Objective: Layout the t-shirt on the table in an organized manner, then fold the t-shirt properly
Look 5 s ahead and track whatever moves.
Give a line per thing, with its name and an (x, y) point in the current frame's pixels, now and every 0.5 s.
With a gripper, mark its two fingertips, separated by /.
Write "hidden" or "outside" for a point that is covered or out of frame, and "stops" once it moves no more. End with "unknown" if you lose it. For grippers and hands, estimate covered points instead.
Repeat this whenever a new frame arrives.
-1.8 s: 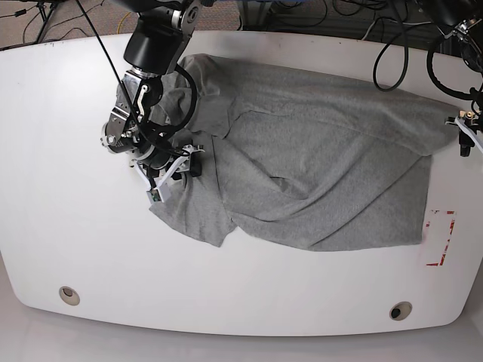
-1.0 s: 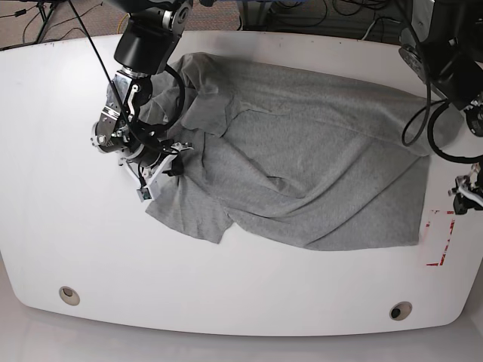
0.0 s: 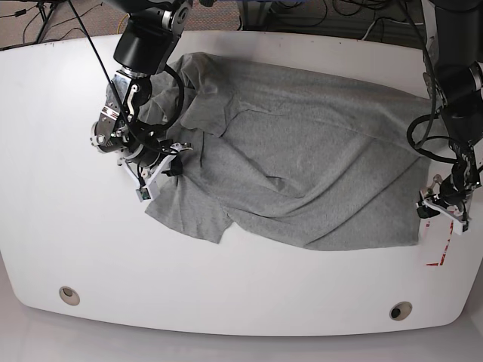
gray t-shirt: (283, 152) (281, 151) (278, 151) (277, 147) (273, 160) (254, 211) (254, 293) (269, 339) (265, 309) (257, 261) (230, 211)
robot's left gripper: (441, 213)/(427, 218) (421, 215)/(407, 220) (395, 221)/(392, 222) (395, 225)/(394, 225) (408, 253)/(407, 253) (427, 305)/(426, 305) outside outside outside (465, 304)/(464, 304) (459, 209)/(458, 208)
robot's right gripper: (176, 174)/(176, 174) (170, 177)/(169, 177) (163, 181)/(162, 181) (152, 188)/(151, 188) (125, 207)/(124, 207) (106, 259)/(105, 259) (63, 344)/(62, 344) outside (16, 357)/(15, 357) (39, 252)/(38, 252) (80, 159)/(79, 159)

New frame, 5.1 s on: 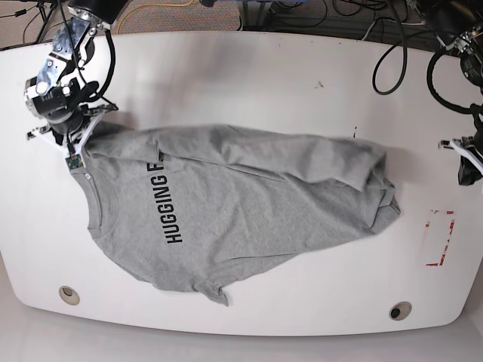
gray t-shirt: (223, 201) (221, 190) (221, 188) (220, 188) (220, 188) (221, 187) (232, 179) (250, 168) (266, 154) (272, 148) (271, 147)
robot's left gripper: (463, 190)/(462, 190) (458, 138)/(457, 138) (448, 144)/(447, 144) (414, 187)/(398, 186) (368, 205)/(351, 204) (336, 178)/(320, 176) (365, 150)/(350, 147) (388, 137)/(373, 133) (394, 116)/(379, 108) (418, 138)/(401, 128) (424, 145)/(407, 135)
robot's right gripper: (83, 144)/(82, 144) (104, 106)/(103, 106) (114, 99)/(100, 103) (120, 111)/(95, 117) (109, 138)/(83, 144) (101, 182)/(76, 186) (109, 199)/(86, 201) (123, 193)/(100, 195) (132, 213)/(110, 215) (158, 193)/(137, 197) (160, 174)/(139, 177)

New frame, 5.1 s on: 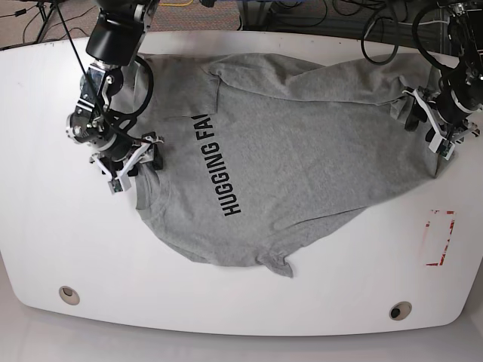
gray t-shirt: (270, 147) (266, 132) (264, 128) stops
robot's left gripper: (425, 143)/(408, 134) (427, 145)/(410, 137) (432, 158)/(415, 150) (469, 180)/(451, 177) (476, 175)/(459, 173) (476, 166)/(459, 164) (478, 166)/(461, 165) (481, 161)/(468, 166) (463, 171)/(451, 176) (451, 166)/(439, 171) (439, 176)/(430, 182)
robot's right gripper: (157, 167)/(136, 171) (149, 131)/(127, 137) (138, 150)/(114, 158) (144, 201)/(121, 205) (147, 221)/(128, 221) (158, 222)/(139, 221) (176, 225)/(158, 223) (168, 219)/(167, 219) (174, 218)/(173, 218) (169, 214)/(168, 214) (169, 213)/(168, 213)

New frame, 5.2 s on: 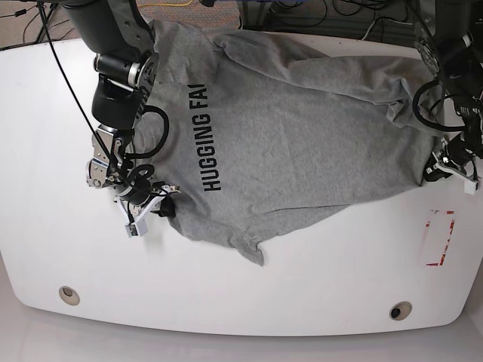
gray t-shirt: (264, 128) (264, 127) (264, 126) (264, 133) (258, 176) (261, 263) (272, 345) (277, 333) (244, 261) (234, 224) (238, 201)
robot's left gripper: (432, 178)/(429, 179) (433, 176)/(432, 176) (438, 180)/(437, 180) (449, 202)/(447, 203) (458, 244)/(456, 244) outside outside outside (470, 292)/(468, 292) (463, 191)/(461, 191) (461, 165)/(459, 165)
robot's right gripper: (169, 213)/(168, 213) (169, 214)/(168, 214) (156, 220)/(155, 220) (141, 226)/(139, 226) (124, 251)/(122, 252) (92, 322)/(91, 323) outside outside (58, 239)/(57, 240) (89, 160)/(88, 160) (91, 136)/(90, 136)

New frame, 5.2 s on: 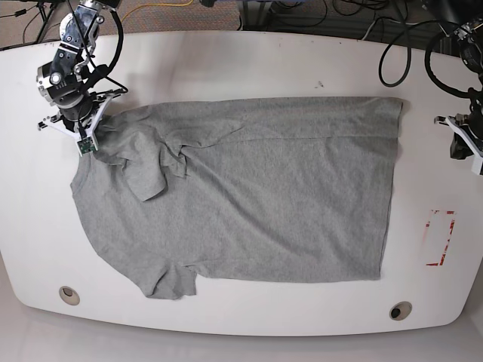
robot's left gripper: (457, 162)/(455, 161) (431, 155)/(413, 150) (420, 134)/(401, 131) (403, 135)/(385, 130) (404, 136)/(385, 131) (390, 135)/(379, 131) (386, 134)/(383, 133) (392, 144)/(389, 142) (404, 135)/(400, 133) (408, 139)/(405, 138) (410, 164)/(407, 163)

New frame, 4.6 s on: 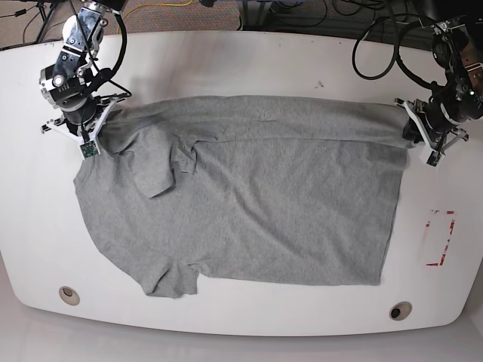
robot's left gripper: (409, 143)/(405, 141) (410, 166)/(407, 165) (412, 179)/(409, 178) (416, 186)/(413, 185) (401, 183)/(398, 182) (408, 203)/(389, 196) (414, 207)/(394, 198) (401, 183)/(382, 174) stops
robot's right gripper: (96, 138)/(95, 138) (94, 144)/(93, 144) (85, 152)/(83, 153) (86, 150)/(85, 151) (96, 141)/(83, 144) (95, 162)/(68, 168) (130, 176)/(102, 182) (159, 192)/(133, 196) (174, 197)/(149, 200) (164, 190)/(152, 191) (157, 191)/(155, 191)

